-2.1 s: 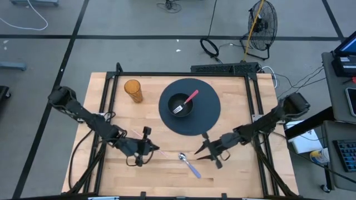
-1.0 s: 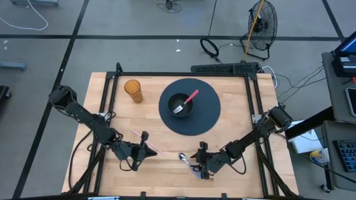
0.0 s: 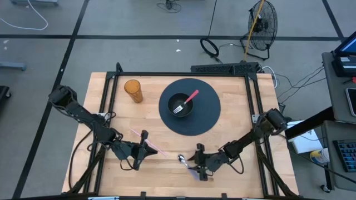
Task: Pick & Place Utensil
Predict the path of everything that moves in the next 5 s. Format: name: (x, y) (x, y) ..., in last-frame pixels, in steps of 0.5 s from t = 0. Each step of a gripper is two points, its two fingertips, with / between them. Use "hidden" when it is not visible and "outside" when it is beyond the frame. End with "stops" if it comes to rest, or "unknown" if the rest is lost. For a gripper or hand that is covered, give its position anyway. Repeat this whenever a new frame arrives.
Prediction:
spoon with lavender handle: (189, 167) (189, 167) (194, 164) (201, 160) (202, 159) (202, 158) (202, 158) (202, 157) (202, 155) (203, 153) (204, 151)
robot's right gripper: (188, 168)/(188, 161) (185, 170)/(185, 162) (193, 167)/(192, 162) (202, 157)/(202, 155) (201, 158)/(200, 153) (197, 160)/(197, 154) (199, 159)/(198, 155) (197, 155)/(197, 154) (198, 154)/(198, 153) stops

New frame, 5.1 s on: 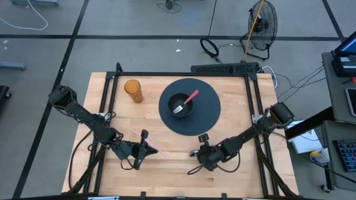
spoon with lavender handle: (204, 151) (203, 146) (202, 141) (201, 136) (202, 120) (201, 105) (198, 98) (194, 95) (192, 96) (191, 98) (189, 101)
robot's right gripper: (198, 151)/(198, 151) (198, 150)/(198, 149) (197, 142)/(196, 142) (196, 135)/(196, 135) (197, 118)/(197, 118) (195, 106)/(195, 106) (194, 98)/(194, 98) (188, 95)/(188, 95) (187, 97)/(187, 97) (188, 100)/(188, 100) (185, 102)/(185, 102)

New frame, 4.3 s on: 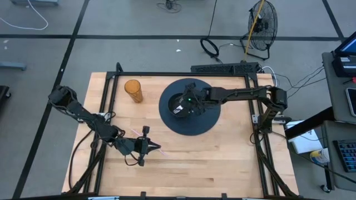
spoon with lavender handle: (191, 97) (189, 100) (187, 103) (186, 105) stops
robot's left gripper: (161, 147)/(161, 148) (161, 146)/(160, 147) (161, 146)/(160, 147) (161, 146)/(160, 147) (161, 146)/(160, 147) (161, 140)/(161, 141) (159, 130)/(159, 131) (144, 107)/(144, 107) (137, 93)/(140, 99) (133, 89)/(136, 94) (134, 89)/(137, 94)
robot's right gripper: (189, 98)/(189, 97) (186, 101)/(185, 101) (185, 103)/(185, 103) (185, 104)/(184, 102) (184, 103)/(183, 100) (186, 106)/(186, 103) (202, 124)/(201, 121) (210, 136)/(209, 133) stops

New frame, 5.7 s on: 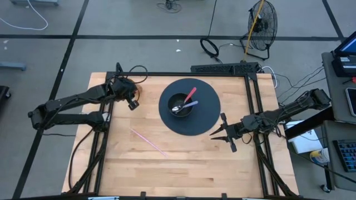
amber plastic cup: (132, 89) (137, 91) (147, 106) (160, 123) (174, 139) (179, 144) (182, 146) (183, 145) (184, 145) stops
robot's left gripper: (135, 92)/(135, 92) (139, 96)/(139, 96) (145, 111)/(145, 112) (155, 131)/(155, 132) (169, 145)/(168, 146) (177, 152)/(176, 153) (177, 153)/(176, 154) (179, 153)/(178, 154) (181, 150)/(178, 155) (182, 144)/(179, 149) (167, 136)/(166, 142)
robot's right gripper: (211, 138)/(210, 135) (211, 138)/(210, 135) (211, 138)/(210, 135) (211, 138)/(210, 135) (211, 138)/(210, 135) (211, 138)/(210, 135) (211, 138)/(210, 135) (211, 138)/(210, 135) (211, 138)/(210, 135) (210, 139)/(209, 136) (199, 153)/(197, 148)

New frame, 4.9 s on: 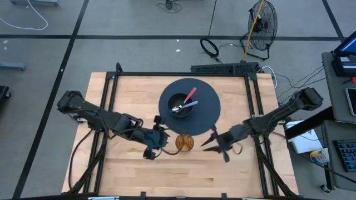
amber plastic cup: (185, 143) (185, 143) (185, 143) (185, 143) (187, 141) (188, 140) (192, 135) (202, 125) (208, 111) (212, 102) (211, 100)
robot's left gripper: (170, 136)/(168, 142) (157, 135)/(156, 141) stops
robot's right gripper: (203, 150)/(201, 146) (189, 156)/(186, 149) (186, 155)/(182, 148) (188, 152)/(186, 146) (189, 150)/(188, 147) (189, 149)/(188, 148) (192, 148)/(192, 147) (200, 134)/(200, 134) (206, 118)/(206, 118) (208, 106)/(208, 105) (208, 102)/(208, 102)

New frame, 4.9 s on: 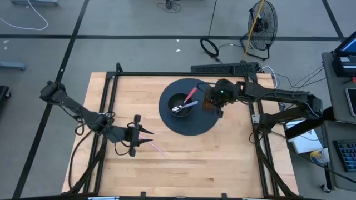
robot's left gripper: (154, 134)/(153, 140) (155, 133)/(155, 138) (155, 133)/(155, 138) (155, 133)/(155, 138) (155, 133)/(154, 139) (155, 133)/(154, 139) (154, 141)/(153, 146) (149, 140)/(148, 145) (144, 134)/(144, 139) (145, 136)/(144, 141) (146, 139)/(145, 140)
robot's right gripper: (209, 102)/(209, 101) (205, 103)/(206, 102) (205, 103)/(205, 103) (205, 105)/(205, 102) (204, 102)/(205, 99) (206, 101)/(206, 97) (205, 115)/(204, 111) (208, 144)/(206, 140) (213, 157)/(210, 153) (217, 164)/(214, 160) (218, 165)/(214, 161)

